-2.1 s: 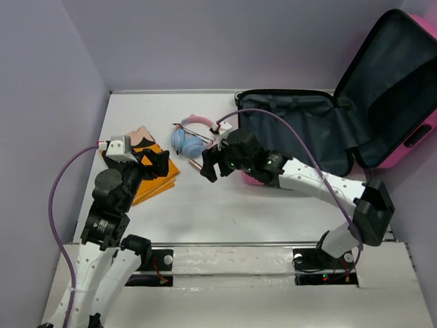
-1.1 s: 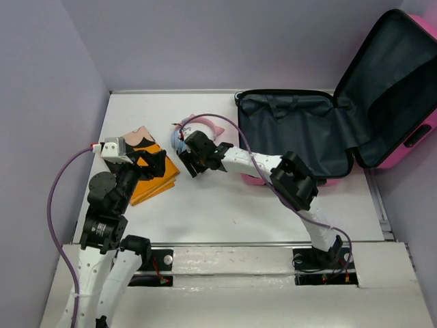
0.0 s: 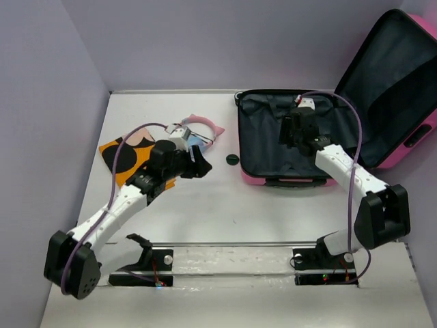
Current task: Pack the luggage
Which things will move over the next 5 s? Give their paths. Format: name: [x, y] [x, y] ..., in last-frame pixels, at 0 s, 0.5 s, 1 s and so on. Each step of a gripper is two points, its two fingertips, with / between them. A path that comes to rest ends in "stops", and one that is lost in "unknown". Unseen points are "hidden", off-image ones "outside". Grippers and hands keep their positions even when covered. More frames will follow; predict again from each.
round dark green compact: [232, 160] [232, 160] [229, 162] [228, 165] [253, 163] [261, 163] stops
pink and blue cat-ear headphones: [195, 136] [195, 136] [195, 136] [195, 136] [195, 136] [195, 136] [195, 136] [195, 136] [193, 137] [233, 131] [285, 125]
robot's left gripper: [197, 164]/[210, 165] [222, 158]/[233, 158] [230, 156]/[233, 156] [219, 153]/[219, 153] [257, 123]/[263, 123] [203, 117]/[229, 118] [141, 147]/[168, 146] [149, 149]/[175, 150] [148, 149]/[175, 150] [143, 148]/[169, 147] [142, 147]/[168, 145]
robot's right gripper: [280, 135]/[295, 136] [278, 138]/[293, 139] [274, 146]/[288, 145] [272, 145]/[286, 145] [294, 139]/[309, 140] [254, 141]/[269, 139] [201, 130]/[215, 128] [211, 131]/[223, 131] [214, 133]/[217, 133] [227, 93]/[230, 93] [307, 130]/[315, 132]

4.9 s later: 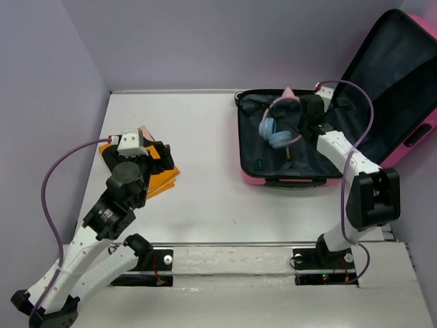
pink and blue cat-ear headphones: [283, 122] [294, 137] stops
folded orange and black cloth: [139, 165] [139, 165] [139, 165] [139, 165] [167, 165] [180, 164] [180, 164] [179, 162] [184, 163] [188, 157] [208, 121]
robot's left gripper: [142, 147]/[169, 145] [137, 147]/[163, 143] [113, 150]/[139, 141] [113, 150]/[139, 140] [130, 148]/[156, 141] [140, 151]/[163, 144] [131, 155]/[152, 146] [137, 158]/[157, 150] [150, 163]/[160, 160] [164, 159]/[164, 159] [187, 110]/[187, 110]
robot's right gripper: [307, 122]/[310, 123] [271, 111]/[289, 113] [162, 178]/[177, 168] [145, 197]/[154, 184] [191, 179]/[192, 178] [209, 178]/[225, 167] [202, 177]/[222, 177] [203, 170]/[207, 170] [210, 173]/[212, 173] [211, 170]/[212, 169] [226, 107]/[228, 106]

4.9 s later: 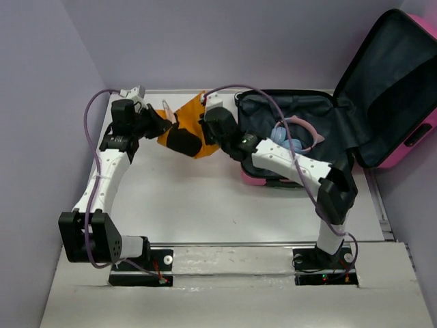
folded orange and black cloth: [189, 127] [285, 97] [300, 135] [300, 135] [300, 135] [300, 135] hidden hidden hidden hidden hidden
pink hard-shell suitcase: [343, 113] [343, 113] [343, 113] [343, 113] [343, 113] [340, 110] [298, 119] [288, 124] [286, 124] [251, 123] [241, 125]
robot's left gripper: [171, 125]/[171, 125] [259, 90]/[272, 87] [216, 119]/[238, 117] [208, 169]/[227, 174] [209, 175]/[227, 182] [210, 177]/[228, 184] [195, 161]/[216, 165] [210, 157]/[232, 158] [227, 171]/[245, 173] [212, 174]/[223, 174] [200, 171]/[213, 170]
robot's right gripper: [206, 128]/[208, 127] [301, 101]/[310, 102] [311, 109]/[328, 111] [407, 93]/[433, 108] [433, 94]/outside [420, 90]/[422, 90] [280, 140]/[300, 138] [319, 145]/[324, 146] [346, 133]/[360, 151] [296, 141]/[308, 151] [281, 164]/[284, 165]

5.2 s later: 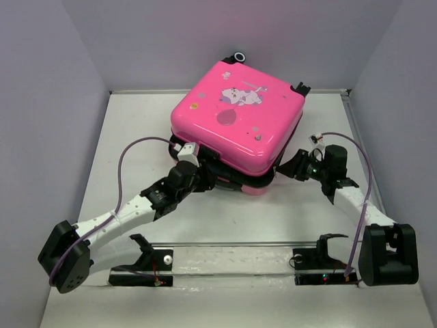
pink hard-shell suitcase: [238, 126] [238, 126] [237, 126] [235, 125] [236, 124] [238, 125] [238, 125] [238, 125] [238, 124] [234, 124] [229, 125]
robot's left gripper: [207, 177]/[216, 177] [223, 191]/[229, 192] [227, 190]/[234, 191] [219, 183]/[230, 185] [217, 181]/[228, 182] [219, 182]/[230, 183] [228, 188]/[238, 190] [220, 182]/[230, 183] [196, 170]/[205, 168] [208, 186]/[218, 187] [212, 186]/[221, 187]
robot's right gripper: [275, 168]/[280, 169] [272, 171]/[277, 171] [265, 173]/[277, 172] [262, 176]/[275, 174] [281, 162]/[293, 163] [296, 155]/[299, 155] [286, 161]/[294, 161] [277, 164]/[283, 162] [275, 162]/[281, 160] [260, 168]/[266, 165] [258, 173]/[265, 170]

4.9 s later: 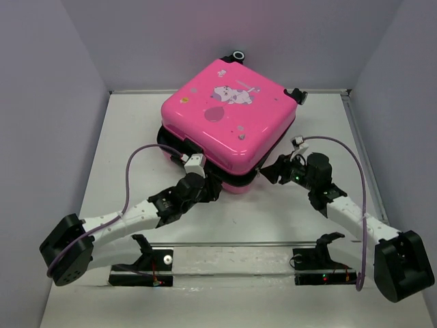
pink hard-shell suitcase: [229, 125] [229, 125] [228, 125] [228, 125] [227, 125] [230, 124] [232, 124] [232, 124] [234, 124] [240, 123] [240, 126]
robot's left gripper: [211, 187]/[220, 187] [214, 182]/[224, 183] [214, 183]/[224, 183] [214, 183]/[224, 183] [215, 184]/[225, 185] [227, 183]/[237, 185] [229, 181]/[239, 182] [229, 180]/[238, 182] [233, 178]/[243, 179] [244, 176]/[261, 181] [166, 150]/[175, 147]
robot's right gripper: [259, 170]/[267, 167] [252, 180]/[258, 176] [251, 177]/[256, 174] [251, 173]/[255, 170] [254, 171]/[254, 171] [252, 186]/[252, 186] [254, 189]/[265, 186] [249, 181]/[259, 177] [255, 182]/[257, 181] [259, 187]/[261, 186] [252, 193]/[254, 192]

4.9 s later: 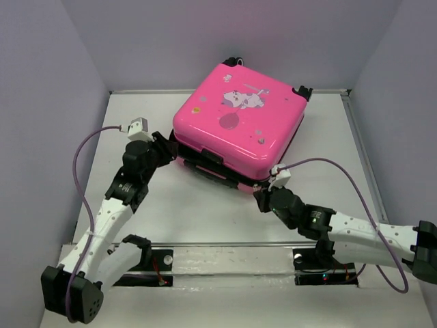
pink hard-shell suitcase: [240, 126] [240, 126] [247, 128] [257, 148] [257, 154] [257, 154] [251, 150] [242, 142] stops
robot's left gripper: [169, 148]/[178, 145] [162, 150]/[174, 142] [179, 146]/[180, 146] [189, 173]/[191, 172] [187, 179]/[189, 178] [189, 181]/[191, 180] [199, 191]/[203, 191] [225, 182]/[246, 189] [195, 181]/[198, 180] [206, 194]/[207, 193] [208, 194]/[209, 194]
robot's right gripper: [253, 193]/[254, 192] [252, 193]/[254, 193] [242, 190]/[244, 190] [196, 189]/[197, 189] [192, 188]/[213, 175] [319, 141]/[341, 155] [284, 112]/[302, 120] [264, 79]/[278, 81] [231, 203]/[233, 200] [235, 212]/[247, 205] [238, 206]/[246, 201]

